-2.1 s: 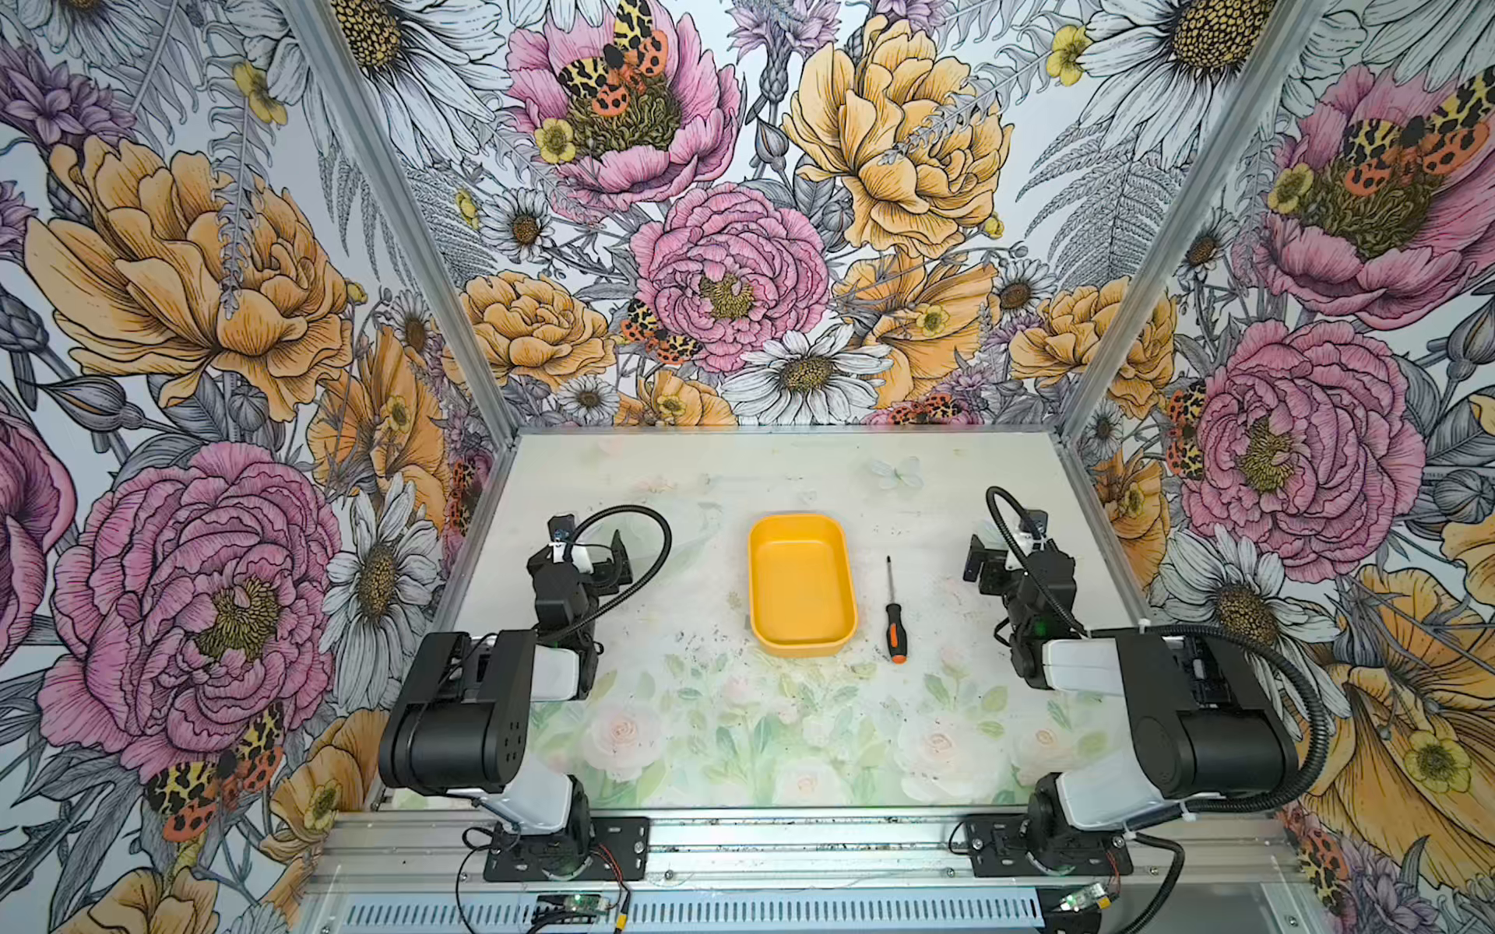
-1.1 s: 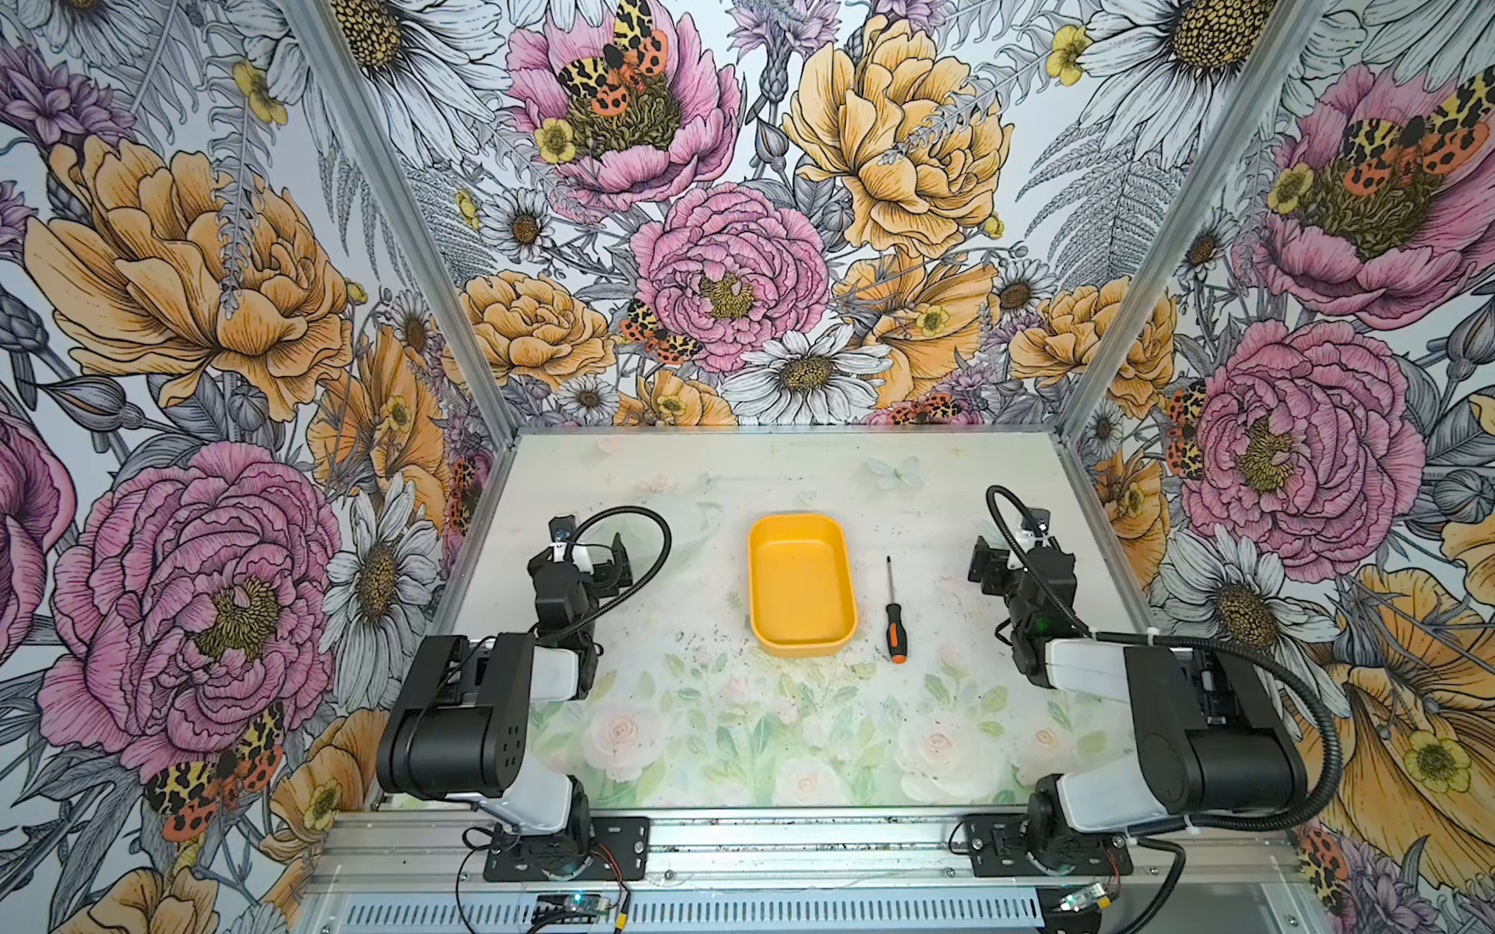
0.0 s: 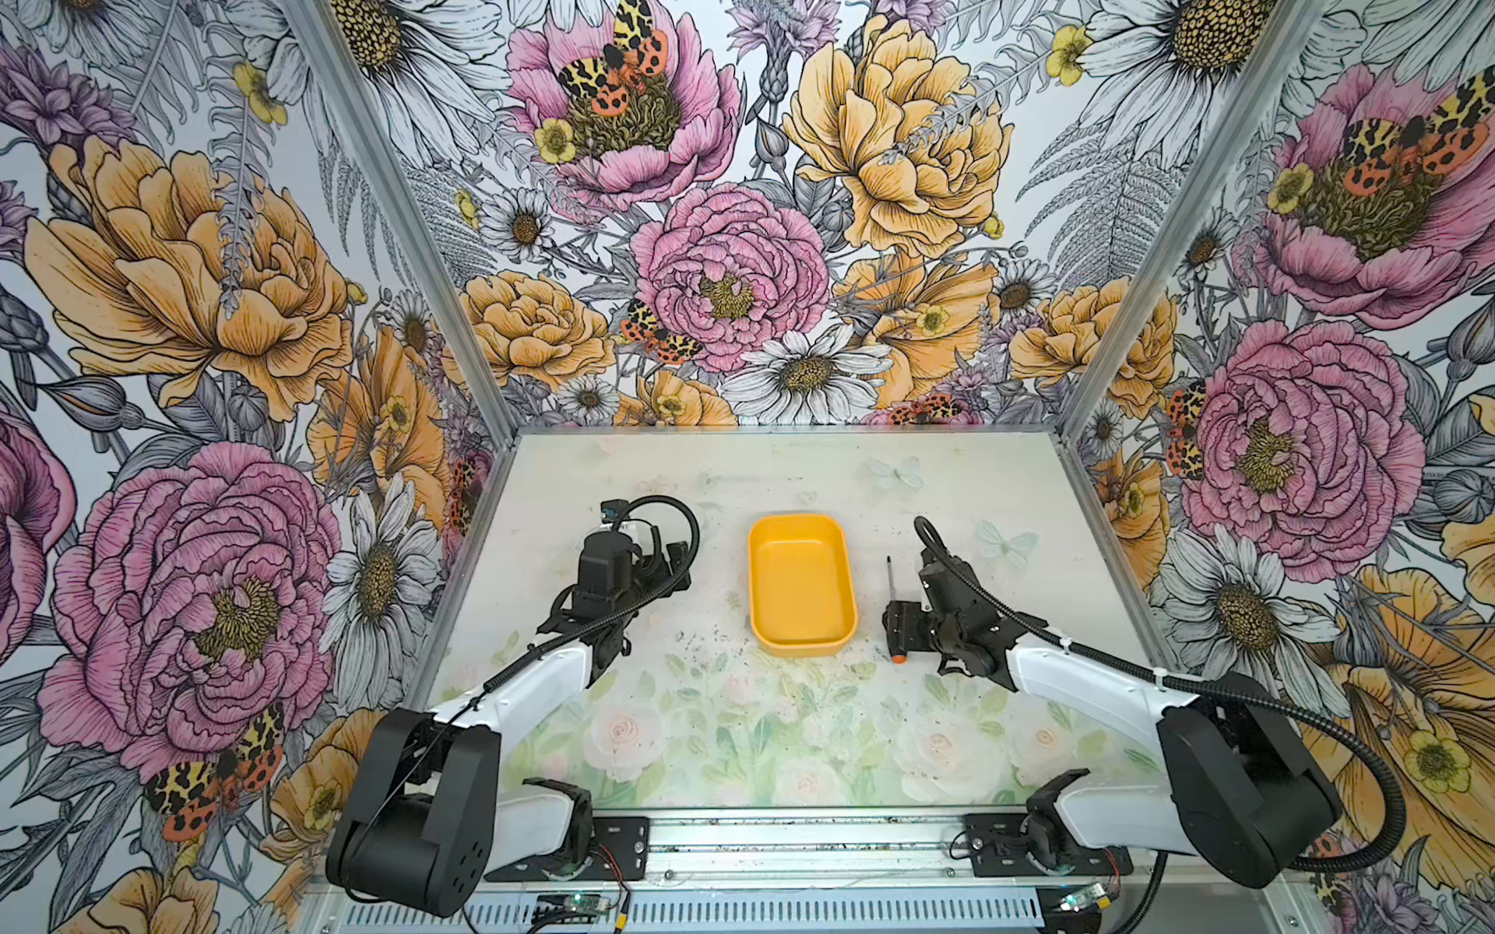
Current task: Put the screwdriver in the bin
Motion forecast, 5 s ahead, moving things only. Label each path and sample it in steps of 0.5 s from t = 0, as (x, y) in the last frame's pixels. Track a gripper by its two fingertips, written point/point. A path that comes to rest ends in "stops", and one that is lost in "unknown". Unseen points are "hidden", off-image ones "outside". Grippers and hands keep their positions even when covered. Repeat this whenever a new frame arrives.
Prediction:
screwdriver with black and orange handle: (895, 614) (893, 614) (898, 603) (908, 585) (849, 526) (808, 547) (799, 577) stops
right gripper: (885, 619)/(920, 614) (886, 629)/(909, 625) (893, 621)/(910, 619) (901, 606)/(920, 603) (842, 549)/(861, 547) (801, 573)/(820, 570) (790, 598)/(808, 596) stops

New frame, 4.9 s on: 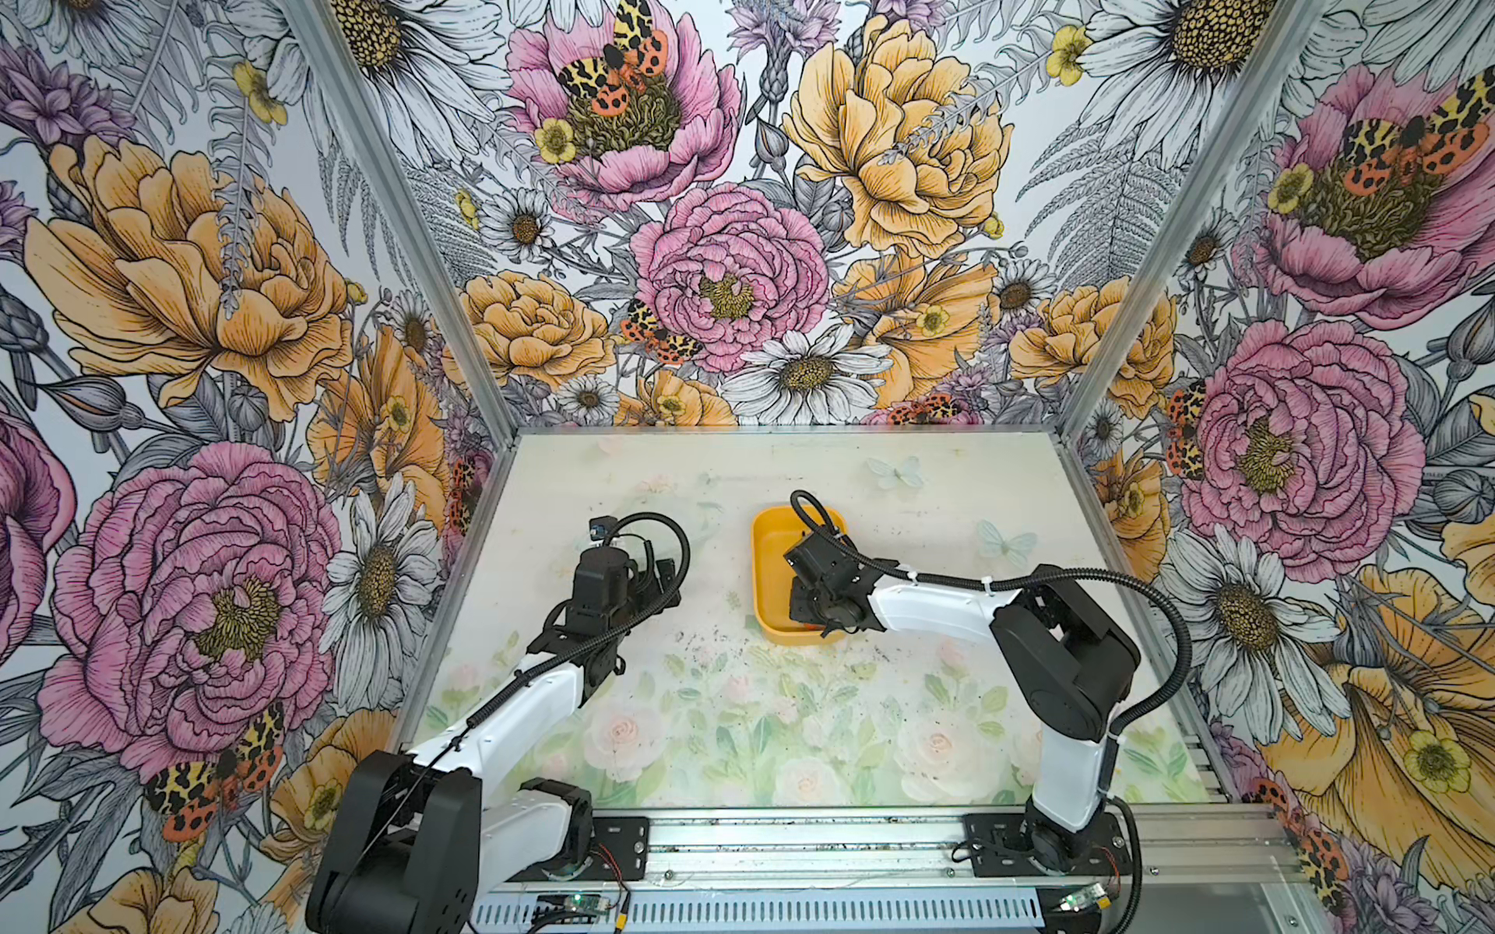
left gripper: (619, 556)/(673, 558) (619, 556)/(673, 558) (619, 553)/(675, 556) (617, 549)/(673, 551) (612, 544)/(668, 546) (590, 528)/(647, 528) (574, 538)/(633, 538) (570, 542)/(631, 542) (566, 536)/(625, 536) stops
right gripper: (794, 600)/(813, 598) (792, 600)/(820, 595) (787, 588)/(832, 584) (797, 567)/(841, 563) (920, 530)/(967, 525) (966, 555)/(1019, 553) (982, 553)/(1038, 553) (976, 553)/(1032, 553) stops

